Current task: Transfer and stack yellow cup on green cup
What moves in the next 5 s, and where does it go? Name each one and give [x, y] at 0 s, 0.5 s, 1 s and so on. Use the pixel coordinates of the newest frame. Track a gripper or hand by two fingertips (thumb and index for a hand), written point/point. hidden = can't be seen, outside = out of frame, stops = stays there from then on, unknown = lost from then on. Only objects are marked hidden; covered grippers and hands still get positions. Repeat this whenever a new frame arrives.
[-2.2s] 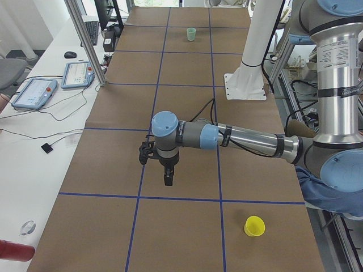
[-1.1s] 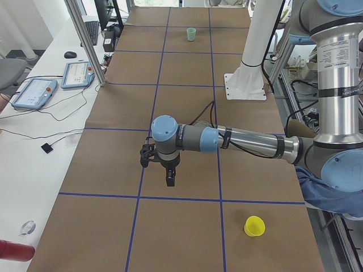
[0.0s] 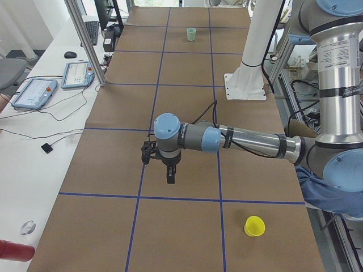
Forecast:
yellow cup: [255, 226] [255, 226] [255, 226] [255, 226] [255, 226] [255, 226] [255, 226] [255, 226] [256, 227] [258, 229] [262, 231]
hand on the right: outside outside [351, 133]/[353, 127] [347, 140]/[349, 134] [340, 144]/[340, 139] [339, 144]/[338, 139] [343, 142]/[342, 138] [347, 140]/[345, 136] [348, 138]/[348, 134] [349, 137]/[350, 132] [351, 136]/[353, 130]
robot's left gripper: [173, 181]/[174, 162] [170, 174]/[171, 155] [173, 172]/[166, 157] [183, 181]/[170, 172] [209, 185]/[191, 185] [230, 196]/[213, 203] [244, 204]/[228, 214] [248, 216]/[232, 226] [257, 221]/[242, 232] [266, 222]/[251, 234] [270, 229]/[255, 241]

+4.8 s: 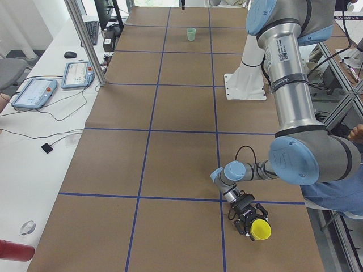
yellow cup: [260, 230] [265, 234] [270, 238] [240, 226] [200, 211] [169, 172] [143, 117] [137, 81] [144, 66] [153, 61] [160, 60]
hand on the right: [350, 137]/[352, 131] [353, 134]/[354, 128] [357, 131]/[357, 126] [356, 132]/[356, 126] [354, 134]/[355, 128] [342, 134]/[342, 128] [323, 132]/[322, 127] [311, 140]/[306, 134] [307, 145]/[301, 139] [312, 145]/[307, 139] [339, 142]/[339, 137]
robot's left gripper: [270, 228]/[255, 240] [270, 229]/[255, 241] [277, 240]/[264, 249] [270, 248]/[253, 253] [210, 227]/[195, 225] [162, 187]/[153, 179] [135, 122]/[134, 114] [133, 87]/[137, 81] [142, 73]/[147, 67] [149, 65]/[157, 62] [155, 62]/[163, 60]
robot's right gripper: [184, 11]/[183, 6] [185, 12]/[184, 7] [185, 12]/[184, 7] [184, 12]/[183, 7] [183, 12]/[182, 8] [180, 13]/[178, 9] [169, 15]/[167, 11] [160, 19]/[159, 16] [159, 28]/[160, 26] [163, 40]/[164, 37] [167, 46]/[167, 43]

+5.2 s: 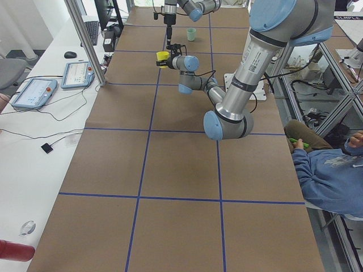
yellow cup: [163, 59] [168, 58] [173, 57] [177, 56] [178, 55] [179, 55] [175, 48] [170, 40] [175, 33] [181, 26] [186, 20]
hand on the right: [351, 141]/[354, 135] [350, 140]/[354, 134] [349, 139]/[354, 132] [349, 138]/[353, 131] [348, 137]/[353, 130] [347, 137]/[353, 129] [347, 135]/[352, 129] [347, 134]/[350, 128] [348, 134]/[351, 127] [350, 133]/[353, 127] [351, 133]/[354, 126]
robot's left gripper: [158, 62]/[166, 61] [168, 62]/[177, 61] [171, 60]/[180, 59] [173, 59]/[182, 58] [175, 58]/[183, 57] [175, 58]/[184, 56] [176, 58]/[185, 56] [174, 55]/[186, 53] [172, 55]/[184, 53] [168, 60]/[179, 56] [166, 63]/[176, 59]
robot's right gripper: [169, 47]/[169, 44] [172, 47]/[172, 45] [175, 49]/[175, 47] [178, 52]/[178, 50] [179, 53]/[178, 51] [180, 53]/[179, 52] [178, 50]/[178, 50] [171, 38]/[171, 38] [171, 21]/[171, 21] [183, 16]/[183, 16] [188, 17]/[188, 17]

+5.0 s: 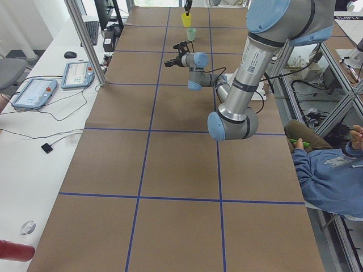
yellow cup: [186, 20] [188, 22] [190, 23] [190, 25] [190, 27] [191, 32] stops
hand on the right: [351, 133]/[354, 126] [349, 133]/[352, 127] [348, 133]/[349, 127] [347, 134]/[347, 130] [350, 135]/[348, 130] [356, 132]/[355, 125] [353, 133]/[351, 127] [352, 133]/[350, 127] [356, 131]/[355, 125] outside outside
robot's left gripper: [166, 63]/[176, 59] [166, 63]/[176, 59] [165, 64]/[176, 60] [165, 64]/[176, 59] [165, 63]/[176, 59] [160, 73]/[170, 68] [146, 103]/[155, 97] [128, 135]/[136, 126] [124, 153]/[129, 139] [147, 188]/[154, 169] [163, 199]/[167, 179]
robot's right gripper: [188, 17]/[188, 17] [191, 19]/[192, 19] [192, 20]/[192, 20] [192, 21]/[192, 21] [191, 22]/[192, 22] [190, 22]/[192, 18] [183, 17]/[186, 13] [178, 16]/[181, 11] [178, 14]/[179, 10] [179, 12]/[180, 8] [179, 9]/[180, 4]

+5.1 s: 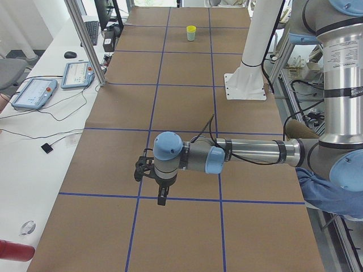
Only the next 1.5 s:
robot's left gripper: [163, 201]/[167, 180] [159, 195]/[163, 175] [163, 194]/[166, 173] [164, 195]/[167, 175]

